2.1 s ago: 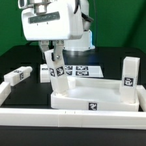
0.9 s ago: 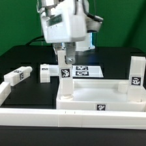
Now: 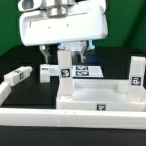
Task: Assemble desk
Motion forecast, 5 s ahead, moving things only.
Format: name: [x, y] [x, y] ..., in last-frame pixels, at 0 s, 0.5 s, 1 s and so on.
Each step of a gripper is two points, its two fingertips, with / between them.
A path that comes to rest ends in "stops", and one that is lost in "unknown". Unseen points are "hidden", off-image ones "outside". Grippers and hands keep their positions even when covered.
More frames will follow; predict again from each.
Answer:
white desk leg: [65, 73] [65, 73] [66, 73] [65, 73] [67, 74] [68, 74] stops
gripper: [53, 63]/[78, 62] [51, 63]/[79, 61] [58, 62]/[72, 61] [59, 62]/[72, 61] [60, 62]/[70, 62] [65, 61]/[70, 63] [66, 61]/[72, 63] [62, 61]/[80, 63] [59, 64]/[85, 63] [57, 65]/[84, 63] [55, 65]/[80, 62]

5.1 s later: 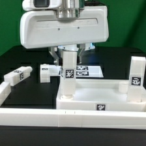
gripper: [57, 65]/[78, 63] [61, 65]/[73, 64] [60, 65]/[72, 65] [63, 64]/[72, 65] [64, 65]/[71, 66] [57, 64]/[76, 66] [58, 65]/[84, 65] [53, 66]/[81, 64] [54, 66]/[78, 64] [60, 66]/[72, 64] [60, 65]/[72, 65]

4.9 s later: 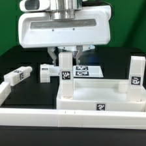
gripper: [60, 65]/[72, 65] [61, 65]/[71, 66] [63, 65]/[71, 66] [58, 65]/[81, 66] [56, 66]/[83, 64] [53, 66]/[79, 63] [58, 67]/[74, 65] [60, 66]/[71, 65] [60, 64]/[72, 63] [63, 65]/[72, 65] [59, 64]/[79, 66]

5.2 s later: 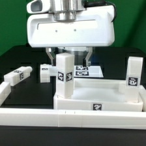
gripper: [58, 65]/[83, 66] [55, 68]/[82, 67] [55, 69]/[81, 66] [59, 68]/[76, 66] [62, 68]/[73, 67] [62, 68]/[74, 68] [61, 68]/[72, 69] [63, 67]/[72, 69] [56, 67]/[79, 69] [57, 67]/[84, 68] [57, 68]/[83, 67]

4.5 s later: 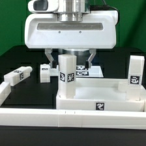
gripper: [57, 67]/[84, 68] [57, 68]/[83, 67] [59, 69]/[80, 66] [64, 68]/[75, 67] [62, 68]/[74, 68] [61, 68]/[73, 68] [60, 67]/[69, 68] [62, 66]/[66, 68] [61, 66]/[69, 69] [59, 67]/[81, 69] [53, 67]/[80, 68]

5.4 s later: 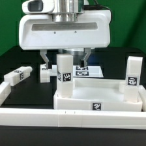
white desk leg: [65, 76] [65, 76] [64, 76] [61, 76] [57, 75] stops
white desk top with attached leg: [98, 95] [98, 95] [98, 94] [96, 95] [92, 96] stops
gripper: [52, 68]/[80, 67] [58, 68]/[71, 67] [58, 68]/[70, 67] [55, 67]/[67, 68] [52, 67]/[61, 68] [48, 66]/[66, 69] [60, 54]/[78, 57] [70, 55]/[88, 57] [70, 55]/[88, 58] [79, 56]/[93, 59] [81, 58]/[95, 61]

